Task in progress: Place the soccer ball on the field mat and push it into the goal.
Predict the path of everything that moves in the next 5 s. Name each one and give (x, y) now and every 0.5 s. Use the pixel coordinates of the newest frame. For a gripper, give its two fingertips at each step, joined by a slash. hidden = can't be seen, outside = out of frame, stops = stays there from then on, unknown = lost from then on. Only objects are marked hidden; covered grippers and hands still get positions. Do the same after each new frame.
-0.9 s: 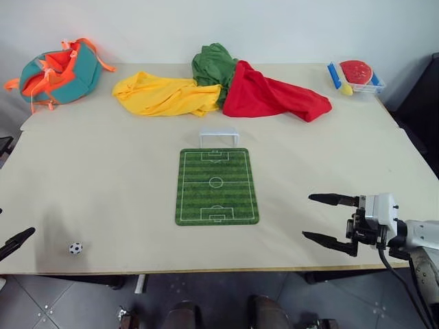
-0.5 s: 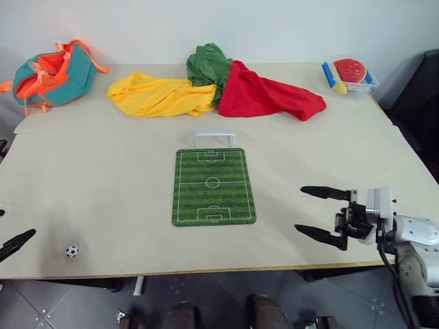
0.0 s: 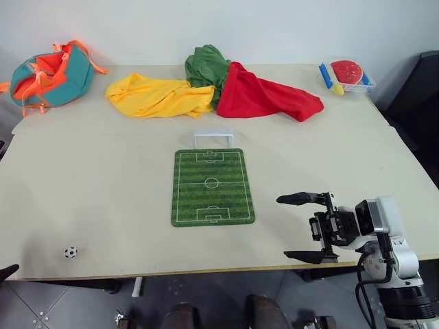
small soccer ball: (71, 252) (70, 254) (68, 252) (138, 204) (207, 205) (222, 211) (223, 212) stops
left gripper: (0, 240)/(19, 266) (50, 242)/(68, 269) (71, 244)/(79, 256) (145, 198)/(148, 210) (213, 201)/(215, 212) (227, 207)/(229, 218) (227, 208)/(230, 219) (229, 207)/(231, 220) (229, 206)/(231, 222) (211, 203)/(213, 222) (205, 235)/(206, 243)
right gripper: (276, 200)/(283, 253) (279, 204)/(287, 252) (282, 204)/(289, 252) (303, 198)/(306, 245) (334, 213)/(330, 254) (343, 218)/(336, 258) (339, 216)/(332, 257) (332, 214)/(325, 254) (331, 216)/(325, 256) (326, 218)/(321, 259) (333, 203)/(327, 241)

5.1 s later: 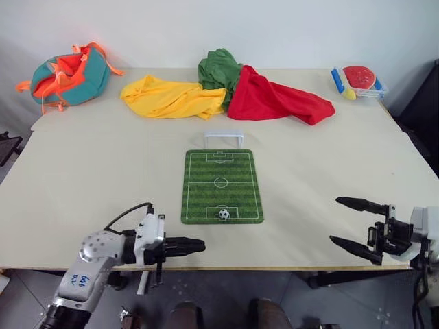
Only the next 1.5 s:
small soccer ball: (224, 215) (220, 192) (215, 169) (209, 143)
left gripper: (204, 243)/(205, 248) (210, 214)/(211, 219) (216, 186)/(217, 190) (200, 160)/(202, 164)
right gripper: (335, 199)/(329, 236) (329, 194)/(318, 228) (323, 189)/(306, 220) (320, 182)/(298, 210)

